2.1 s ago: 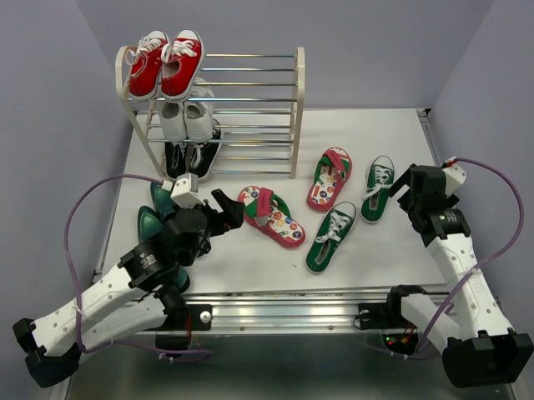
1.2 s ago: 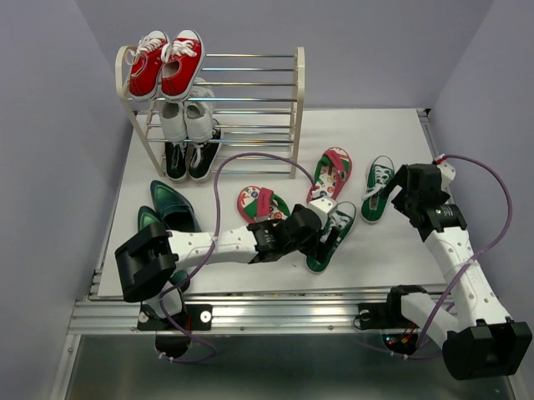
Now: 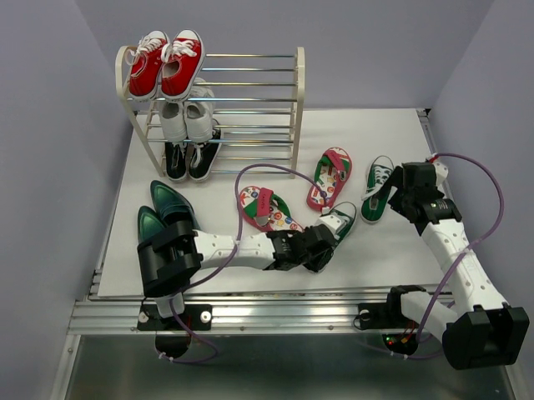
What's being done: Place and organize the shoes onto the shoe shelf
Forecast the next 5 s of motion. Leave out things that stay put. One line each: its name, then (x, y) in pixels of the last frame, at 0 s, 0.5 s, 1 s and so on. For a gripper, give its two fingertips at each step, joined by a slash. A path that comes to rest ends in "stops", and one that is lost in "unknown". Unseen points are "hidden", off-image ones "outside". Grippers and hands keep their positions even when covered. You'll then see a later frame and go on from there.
green sneaker with white laces: (331, 237) (333, 238) (320, 229) (285, 233) (294, 246) (290, 276) (292, 281) (301, 280) (331, 261) (330, 245) (319, 244)
robot's left gripper: (315, 255)/(322, 260) (316, 255)/(316, 255) (314, 234)/(314, 234) (291, 214)/(292, 214) (282, 219)/(310, 233) (268, 214)/(299, 221) (237, 215)/(266, 215) (235, 219)/(264, 219) (238, 219)/(266, 221) (242, 221)/(270, 224) (240, 218)/(268, 220)
robot's right gripper: (383, 194)/(409, 210) (383, 194)/(409, 210) (381, 195)/(407, 211) (381, 195)/(407, 210) (382, 194)/(408, 209) (364, 193)/(391, 204) (309, 248)/(334, 248) (309, 248)/(313, 249) (350, 214)/(359, 214) (315, 202)/(339, 199) (312, 219)/(340, 217)

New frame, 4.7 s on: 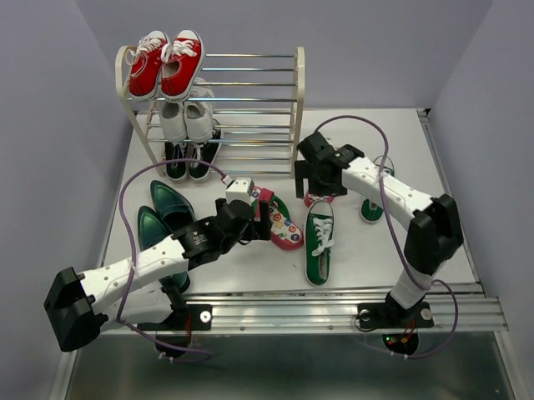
green sneaker with white laces: (319, 242) (319, 244) (319, 244) (319, 244) (319, 244) (322, 242) (321, 228) (274, 209) (245, 186) (238, 168) (236, 152)
robot's left gripper: (243, 220)/(270, 223) (238, 217)/(266, 218) (272, 233)/(299, 240) (315, 261)/(341, 275) (312, 266)/(331, 275) (315, 269)/(315, 269) (312, 256)/(312, 256) (273, 240)/(273, 240) (242, 212)/(242, 212) (236, 193)/(236, 193) (232, 176)/(232, 176)
robot's right gripper: (303, 197)/(332, 195) (314, 246)/(342, 244) (337, 224)/(367, 231) (366, 194)/(393, 207) (365, 190)/(392, 203) (363, 190)/(390, 202) stops

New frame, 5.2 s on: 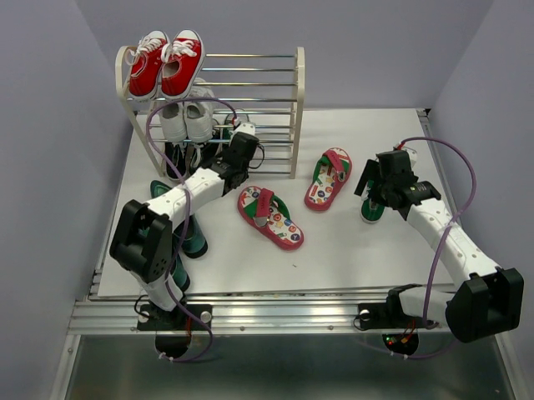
green sneaker with white laces: (378, 189) (378, 189) (378, 189) (378, 189) (378, 189) (378, 189) (377, 188) (380, 173) (355, 177) (299, 209) (282, 182)
robot's left gripper: (233, 166)/(233, 166) (236, 157)/(236, 157) (237, 159)/(237, 159) (232, 156)/(242, 157) (229, 150)/(250, 150) (235, 172)/(265, 172) (219, 189)/(248, 186) (217, 189)/(247, 186) (215, 188)/(244, 184) stops
robot's right gripper: (361, 190)/(390, 200) (361, 190)/(390, 200) (362, 190)/(390, 199) (361, 190)/(389, 199) (364, 191)/(392, 202) (358, 204)/(385, 214) (368, 208)/(376, 211) (377, 203)/(378, 203) (357, 202)/(358, 202) (317, 233)/(318, 233) (293, 200)/(293, 200)

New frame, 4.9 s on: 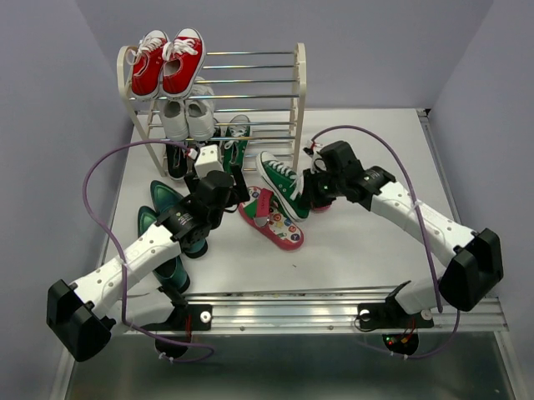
green sneaker with white laces: (283, 186) (278, 166) (274, 147) (269, 143) (270, 145) stops
robot's left gripper: (213, 188)/(242, 183) (213, 188)/(243, 182) (216, 189)/(245, 184) (215, 190)/(244, 185) (214, 190)/(243, 185) (212, 193)/(240, 187) (205, 203)/(233, 193) stops
robot's right gripper: (297, 205)/(298, 205) (289, 184)/(289, 184) (278, 165)/(278, 165) (271, 164)/(272, 164) (270, 165)/(273, 164) (259, 162)/(277, 161) (246, 167)/(271, 159) (276, 219)/(298, 204) (289, 252)/(307, 235) (289, 255)/(306, 237) (284, 253)/(300, 233)

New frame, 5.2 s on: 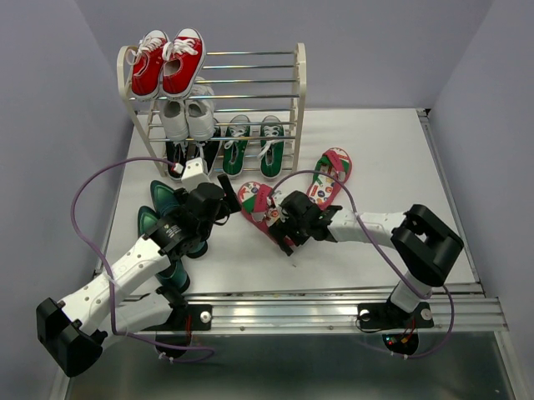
pink patterned flip-flop: (268, 213) (265, 210) (263, 206) (260, 204) (269, 213) (270, 215) (267, 215) (266, 215) (265, 214) (264, 213) (268, 201)
robot's right gripper: (279, 249)/(296, 230) (272, 243)/(290, 225) (266, 234)/(286, 219) (265, 232)/(284, 218) (274, 238)/(292, 222) (276, 248)/(294, 233) (269, 249)/(289, 236) (267, 249)/(289, 235) (265, 247)/(288, 233) (268, 244)/(286, 233) (275, 227)/(294, 214)

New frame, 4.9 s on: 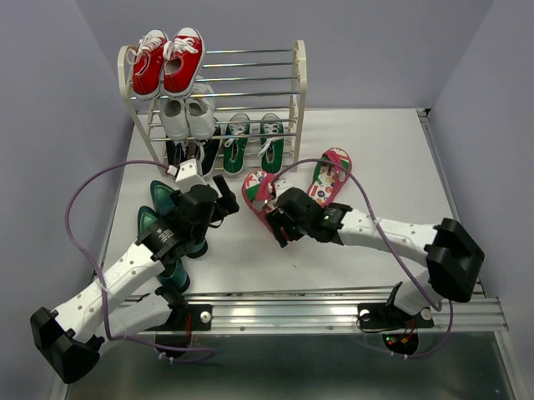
pink patterned flip-flop: (269, 207) (265, 187) (243, 150) (238, 117) (233, 104) (241, 99) (239, 112) stops
robot's left gripper: (205, 204)/(233, 195) (199, 202)/(226, 192) (193, 205)/(220, 193) (190, 211)/(216, 198) (188, 212)/(215, 199) (191, 213)/(217, 201) (190, 215)/(215, 202) (190, 215)/(216, 202) (194, 212)/(220, 200) (208, 203)/(235, 194) (203, 200)/(229, 191)
robot's right gripper: (276, 236)/(295, 222) (273, 219)/(293, 204) (246, 184)/(268, 172) (230, 154)/(254, 148) (223, 142)/(247, 138) (227, 135)/(252, 132) (221, 133)/(250, 130) (223, 131)/(253, 129) (249, 158)/(279, 154) (300, 217)/(329, 221) (305, 217)/(331, 224)

